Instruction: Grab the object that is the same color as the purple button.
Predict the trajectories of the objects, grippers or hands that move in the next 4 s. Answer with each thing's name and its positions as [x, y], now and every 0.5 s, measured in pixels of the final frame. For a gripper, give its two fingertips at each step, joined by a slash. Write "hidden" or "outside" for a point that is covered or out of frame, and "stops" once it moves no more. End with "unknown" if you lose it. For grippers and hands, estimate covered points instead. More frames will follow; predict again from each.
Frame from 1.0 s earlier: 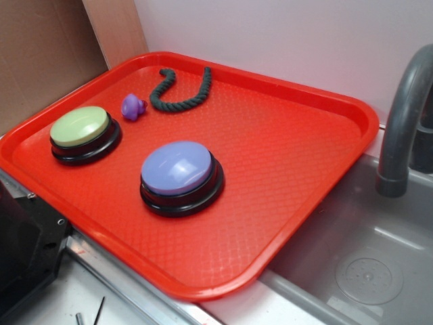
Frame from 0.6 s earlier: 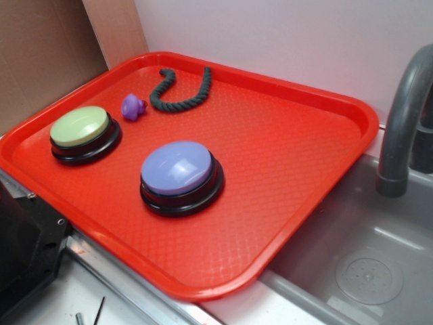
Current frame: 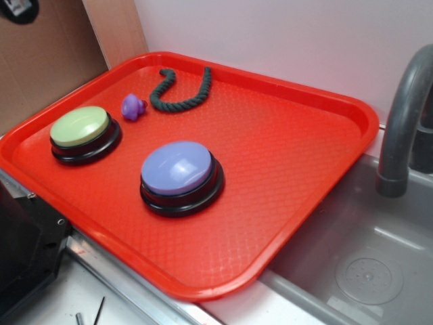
small purple rubber duck: [133, 107] [133, 107] [133, 107] [133, 107] [132, 108] [129, 109] [122, 86] [112, 35] [98, 6]
robot's right gripper: [2, 5]/[30, 17] [33, 24]/[63, 31] [83, 61]/[117, 72] [123, 93]/[154, 108] [127, 102]/[158, 117] [125, 108]/[147, 116] [117, 89]/[139, 97] [116, 37]/[141, 44] outside

